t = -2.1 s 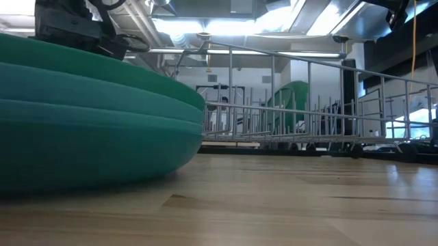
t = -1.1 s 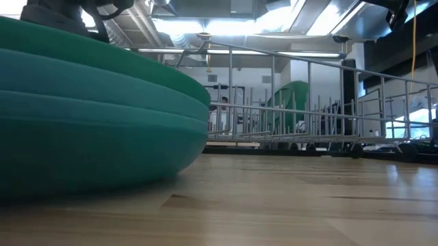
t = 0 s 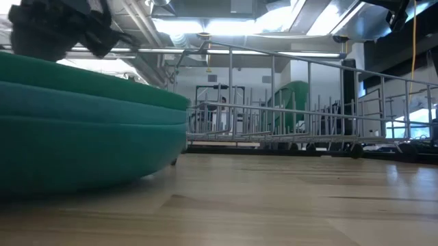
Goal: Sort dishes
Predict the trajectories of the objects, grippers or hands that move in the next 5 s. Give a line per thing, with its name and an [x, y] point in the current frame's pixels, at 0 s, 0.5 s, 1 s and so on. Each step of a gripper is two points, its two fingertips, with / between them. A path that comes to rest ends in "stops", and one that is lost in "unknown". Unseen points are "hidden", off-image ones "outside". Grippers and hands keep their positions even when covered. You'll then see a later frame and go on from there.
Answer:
green plate: [67, 103] [86, 105] [106, 94] [101, 56] [97, 18] [121, 27] [152, 48] [183, 68] [196, 77] [205, 82] [207, 83]
teal plate: [60, 126] [79, 111] stops
teal plate: [60, 152] [79, 144] stops
robot's left gripper: [31, 87]/[31, 87] [43, 90]/[43, 90] [65, 66]/[65, 66] [86, 26]/[86, 26] outside outside outside outside [186, 2]/[186, 2] [189, 2]/outside [189, 2]/outside

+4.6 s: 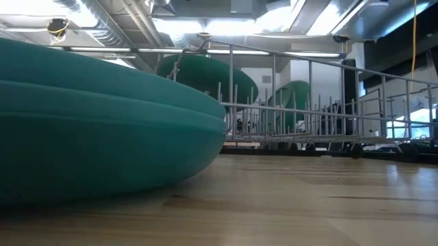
green plate: [207, 83] [207, 83] [207, 83] [207, 83] [208, 84] [216, 85] [222, 81] [218, 48] [237, 32] [239, 47] [241, 62]
robot's left gripper: [189, 2]/outside [189, 2]/outside [180, 9]/[184, 6] [174, 14]/[177, 11] [174, 13]/[177, 11] [174, 13]/[177, 11] [174, 13]/[177, 11] [173, 14]/[178, 11] [170, 16]/[175, 13] [166, 15]/[171, 12] [166, 14]/[171, 11]
robot's right gripper: outside outside outside [243, 54]/[241, 59] [238, 73]/[236, 76] [238, 84]/[236, 86] [232, 76]/[232, 76] [217, 13]/[217, 13] outside [247, 2]/[247, 2] [243, 22]/[243, 22]

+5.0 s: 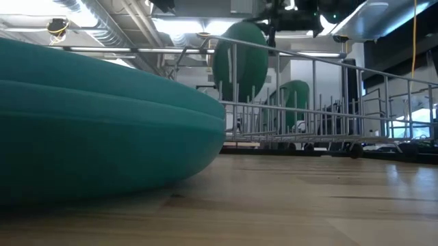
green plate: [241, 62] [241, 65] [240, 67] [242, 72] [240, 76] [239, 76] [238, 76] [238, 74] [237, 71] [237, 71] [235, 78]
wire dish rack: [300, 104] [300, 104] [300, 104] [298, 103] [291, 104] stops
robot's left gripper: [166, 14]/[171, 11] [166, 14]/[171, 11] [166, 14]/[171, 11] [166, 14]/[171, 11] [166, 14]/[171, 11] [167, 15]/[172, 11] [160, 58]/[165, 59] [153, 89]/[159, 91] [151, 92]/[157, 94] stops
robot's right gripper: [243, 22]/[243, 22] [243, 31]/[243, 31] [243, 26]/[243, 26] [243, 34]/[243, 34] [243, 37]/[243, 37] [244, 32]/[244, 32] [242, 38]/[242, 38] [242, 38]/[242, 38] [242, 37]/[242, 37] [242, 32]/[242, 32] [239, 42]/[239, 42]

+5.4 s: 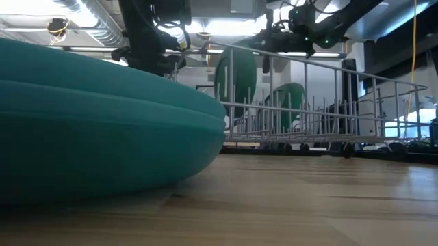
green plate: [235, 81] [239, 90] [242, 99] [244, 104] [248, 101] [253, 100] [256, 101] [257, 101] [255, 102] [253, 102] [249, 103]
robot's right gripper: [239, 44]/[239, 44] [246, 56]/[246, 56] [246, 62]/[246, 63] [246, 65]/[248, 74] [249, 63]/[252, 71] [256, 55]/[260, 63] [248, 66]/[252, 73] [249, 68]/[249, 69] [248, 62]/[248, 63] [247, 67]/[247, 68] [244, 71]/[245, 74]

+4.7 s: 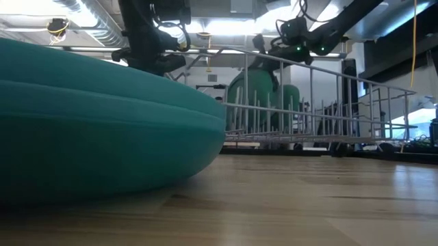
robot's left gripper: [151, 94]/[157, 95] [151, 94]/[157, 95] [151, 94]/[157, 95] [151, 94]/[157, 96] [151, 94]/[157, 96] [151, 93]/[156, 95] [149, 54]/[154, 52] [75, 37]/[80, 34] [36, 93]/[42, 92] [30, 119]/[36, 118] [32, 122]/[33, 122]
robot's right gripper: [244, 70]/[244, 71] [244, 71]/[246, 75] [243, 69]/[246, 77] [246, 73]/[250, 81] [249, 69]/[254, 76] [255, 61]/[261, 65] [259, 24]/[264, 29] [264, 9]/[264, 18] [264, 8]/[261, 20] [264, 24]/[261, 35] [259, 24]/[256, 34]

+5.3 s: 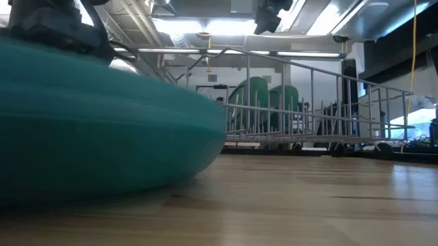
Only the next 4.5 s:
teal plate: [77, 110] [69, 103] [63, 90] [70, 56] [79, 28] [95, 10] [100, 2] [101, 1] [106, 0] [118, 0]
teal plate: [79, 144] [71, 148] [66, 150] [72, 143] stops
robot's left gripper: [29, 116]/[29, 116] [28, 71]/[28, 71] [53, 41]/[53, 41] [53, 22]/[53, 22] [44, 1]/[44, 1] outside outside outside outside outside
robot's right gripper: [259, 24]/[256, 34] [259, 24]/[256, 34] [258, 24]/[256, 34] [260, 6]/[256, 20] outside outside outside outside outside [198, 1]/outside

